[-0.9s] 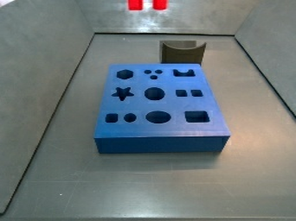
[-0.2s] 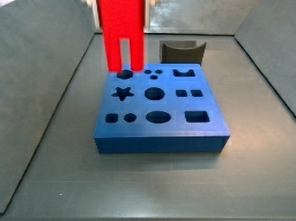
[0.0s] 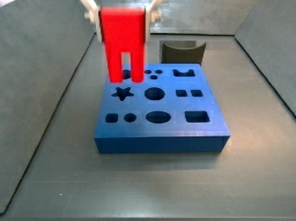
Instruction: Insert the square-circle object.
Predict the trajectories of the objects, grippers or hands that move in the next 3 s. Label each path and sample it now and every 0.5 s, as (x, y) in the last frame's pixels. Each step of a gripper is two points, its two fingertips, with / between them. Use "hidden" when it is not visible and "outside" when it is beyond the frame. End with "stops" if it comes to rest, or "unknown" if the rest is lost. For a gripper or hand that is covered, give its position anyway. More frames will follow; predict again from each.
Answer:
red square-circle peg: (124, 42) (119, 72) (115, 92) (121, 95) (125, 106) (124, 105) (121, 109)
gripper: (138, 40)/(111, 40) (138, 72)/(114, 71) (126, 91)/(103, 91) (133, 95)/(110, 94) (135, 106)/(113, 104) stops

